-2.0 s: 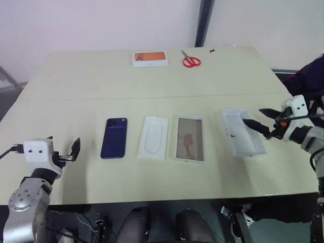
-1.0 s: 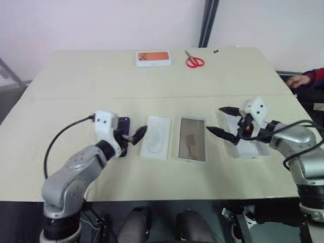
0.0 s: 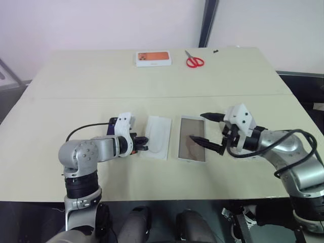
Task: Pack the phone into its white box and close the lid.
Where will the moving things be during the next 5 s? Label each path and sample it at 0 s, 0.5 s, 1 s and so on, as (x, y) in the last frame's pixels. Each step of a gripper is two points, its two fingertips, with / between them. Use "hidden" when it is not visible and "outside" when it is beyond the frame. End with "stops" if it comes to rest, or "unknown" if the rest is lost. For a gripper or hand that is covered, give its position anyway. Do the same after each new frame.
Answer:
white insert tray: (156, 138) (146, 120) (148, 120) (155, 124) (161, 128) (167, 133) (170, 136) stops
white box base: (192, 139) (192, 139) (187, 141) (170, 137) (170, 137) (171, 138) (170, 138) stops
left gripper: (149, 139)/(148, 148) (138, 124)/(136, 128) (140, 124)/(138, 127) (147, 127)/(145, 130) (154, 130)/(152, 133) (162, 133)/(160, 136) (163, 134)/(162, 138) (143, 139)/(148, 144) (123, 144)/(134, 151) (119, 141)/(125, 147) (122, 136)/(118, 144)
right gripper: (200, 115)/(189, 136) (190, 141)/(186, 164) (182, 161)/(180, 165) (163, 150)/(161, 161) (173, 145)/(171, 157) (183, 139)/(180, 153) (187, 134)/(183, 149) (177, 136)/(175, 145) (167, 138)/(166, 141) (154, 138)/(153, 141) (138, 139)/(137, 142)

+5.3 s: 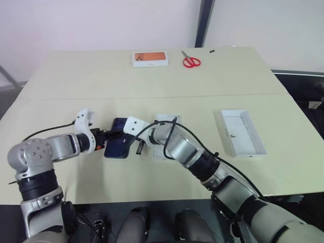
dark blue phone: (118, 138) (121, 136) (122, 135) (124, 134) (145, 130) (161, 132) (162, 134) (163, 135) (164, 135) (166, 136) (167, 136)
left gripper: (124, 133)/(114, 141) (126, 134)/(120, 140) (125, 135)/(121, 139) (124, 135)/(121, 138) (144, 131)/(142, 134) (160, 131)/(156, 135) (161, 131)/(154, 136) (132, 130)/(139, 139) (115, 136)/(129, 151) (119, 140)/(132, 158) (134, 135)/(140, 142)
right gripper: (129, 140)/(128, 142) (131, 140)/(129, 142) (132, 137)/(131, 139) (147, 131)/(146, 133) (169, 133)/(169, 135) (179, 133)/(179, 134) (180, 129)/(180, 131) (165, 125)/(165, 127) (145, 128)/(144, 131) (145, 132)/(144, 134) (181, 126)/(180, 128)

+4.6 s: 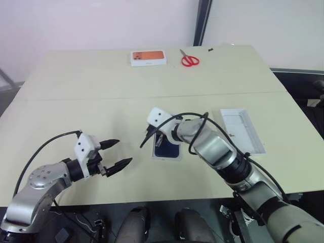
dark blue phone: (167, 136) (167, 136) (172, 137) (191, 141) (204, 144) stops
white box base: (168, 138) (168, 138) (173, 138) (192, 142) (205, 145) stops
white box lid with blue phone picture: (244, 133) (244, 133) (244, 133) (244, 133) (245, 133) (246, 134) (225, 129) (188, 121) (185, 126) (189, 134) (191, 139)
left gripper: (120, 140)/(133, 158) (137, 134)/(142, 138) (151, 134)/(155, 139) (172, 138)/(177, 143) (182, 141)/(187, 147) (172, 141)/(175, 149) (161, 142)/(164, 150) (146, 134)/(150, 141) (158, 130)/(162, 138) (177, 128)/(181, 136) (168, 122)/(173, 128)
right gripper: (147, 132)/(147, 134) (189, 125)/(188, 127) (186, 134)/(185, 137) (201, 140)/(201, 143) (217, 142)/(217, 144) (224, 140)/(224, 142) (210, 136)/(210, 138) (186, 128)/(187, 130) (193, 125)/(194, 127) (207, 125)/(208, 127) (213, 126)/(213, 128)

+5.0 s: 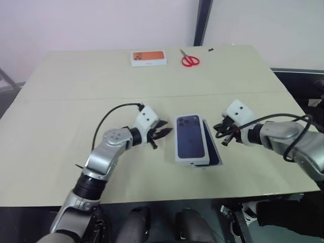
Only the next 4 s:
white box lid with blue phone picture: (191, 139) (193, 138) (202, 140) (206, 141) (206, 142) (208, 142) (209, 143) (210, 143) (206, 145)
left gripper: (168, 122)/(173, 128) (173, 134)/(176, 140) (183, 139)/(187, 146) (186, 139)/(191, 146) (185, 140)/(189, 146) (187, 138)/(192, 145) (187, 140)/(192, 147) (191, 114)/(195, 121) (195, 126)/(196, 132)
right gripper: (213, 126)/(213, 128) (209, 129)/(209, 131) (214, 130)/(214, 132) (221, 137)/(221, 139) (221, 139)/(221, 141) (223, 140)/(222, 142) (223, 142)/(223, 145) (229, 140)/(229, 142) (219, 157)/(219, 159)

